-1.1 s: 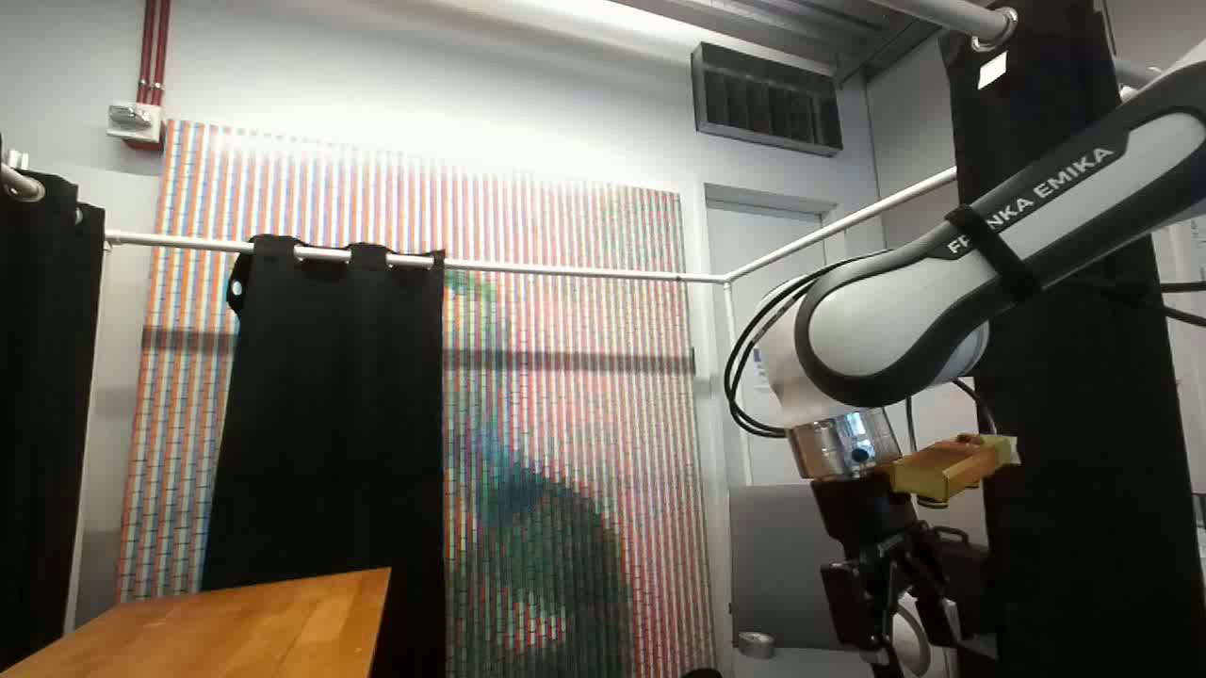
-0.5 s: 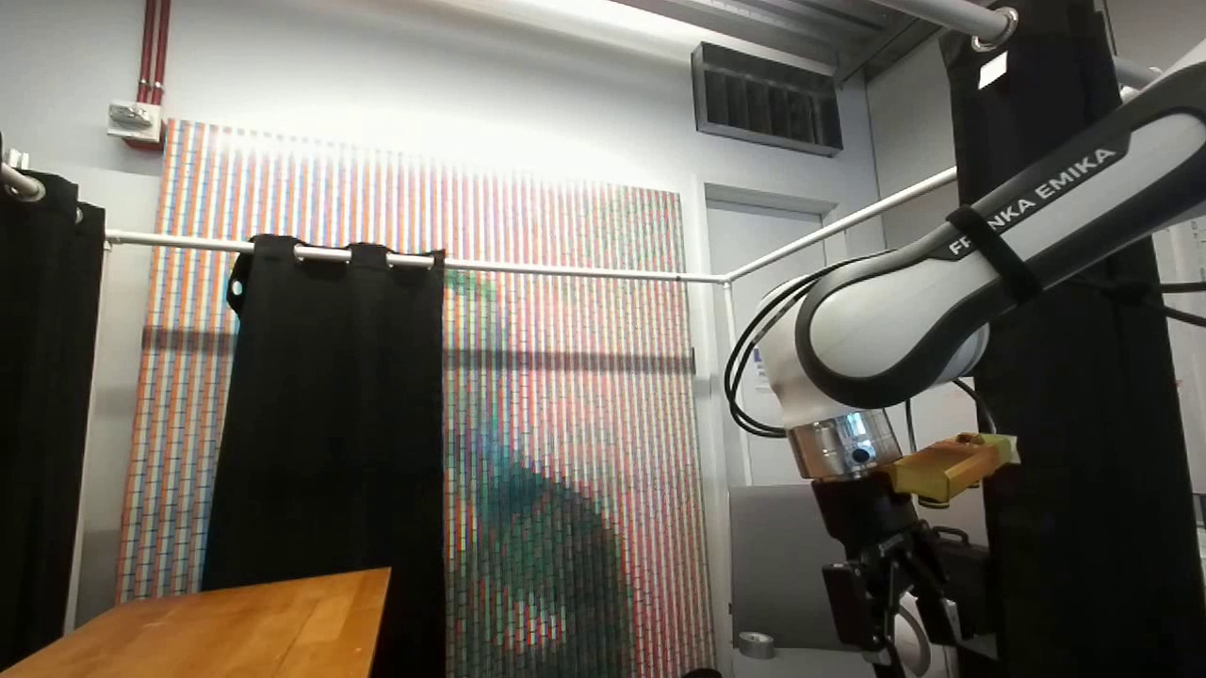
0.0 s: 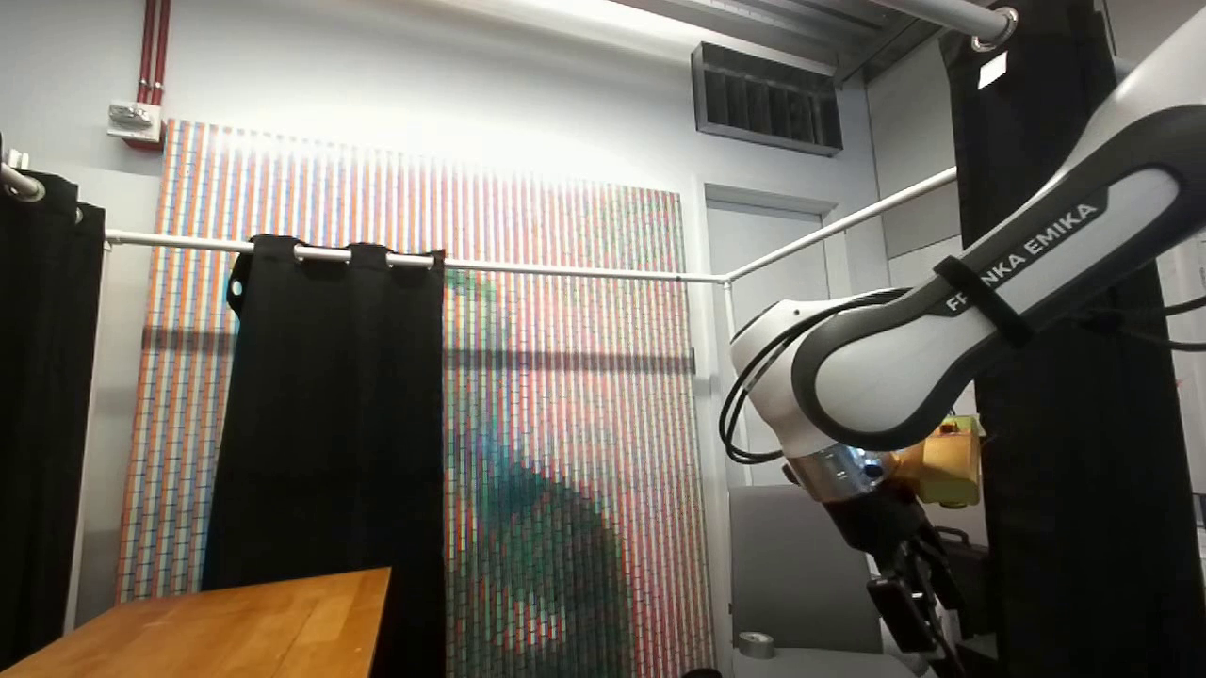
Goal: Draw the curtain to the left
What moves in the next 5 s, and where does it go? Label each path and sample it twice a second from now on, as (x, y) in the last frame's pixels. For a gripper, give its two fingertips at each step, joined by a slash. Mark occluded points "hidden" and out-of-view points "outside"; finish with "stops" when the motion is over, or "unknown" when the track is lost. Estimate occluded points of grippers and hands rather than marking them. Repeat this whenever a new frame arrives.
black curtain: (1076, 362) (1076, 362) (1076, 362) (1076, 362) (1076, 362) (1075, 362) (1074, 362) (1065, 362) (1044, 362) (1017, 364) (982, 366)
gripper: (955, 606)/(952, 672) (934, 589)/(966, 652) (922, 560)/(967, 605) (967, 549)/(1007, 588) (996, 550)/(1022, 577) (1008, 562)/(1013, 567) (1001, 579)/(1002, 579) (974, 598)/(975, 599) (939, 616)/(940, 617) (854, 649)/(855, 650) (764, 661)/(765, 663)

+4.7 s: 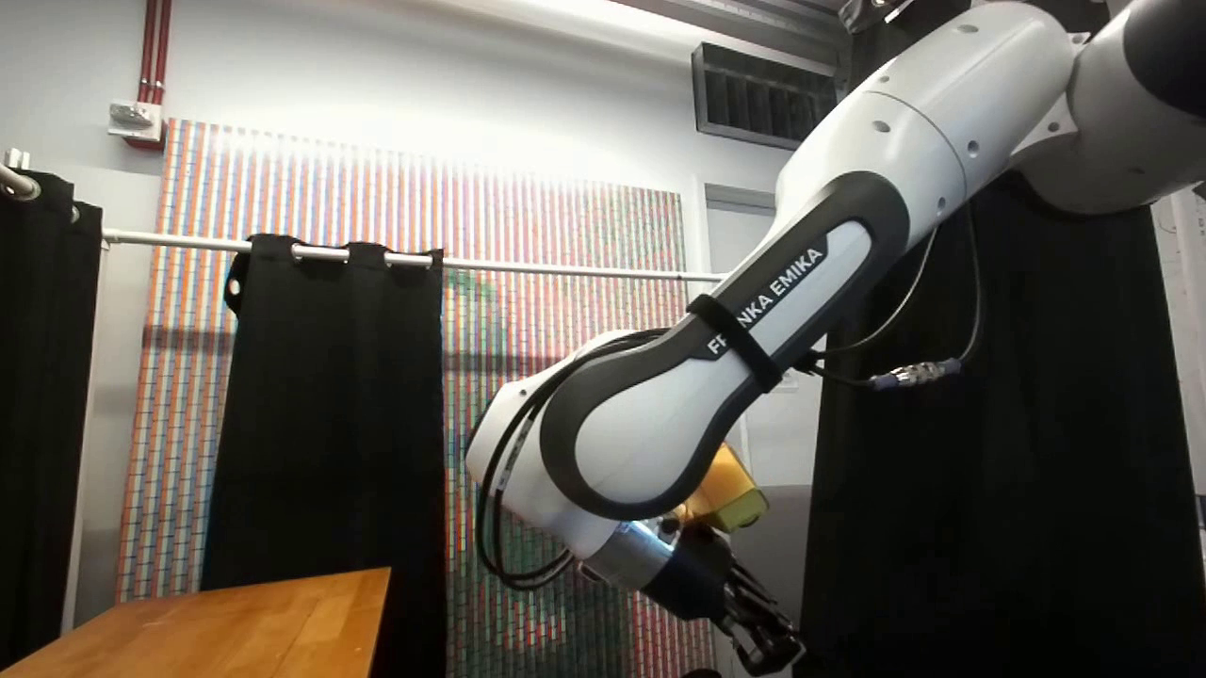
black curtain: (1003, 365) (965, 368) (946, 371) (941, 371) (958, 367) (976, 362) (995, 358) (991, 358) (993, 354) (1017, 344) (1038, 335)
gripper: (813, 654)/(814, 656) (727, 676)/outside outside outside outside outside (667, 657)/outside outside (665, 668)/outside (753, 628)/(693, 655) (881, 583)/(809, 579)

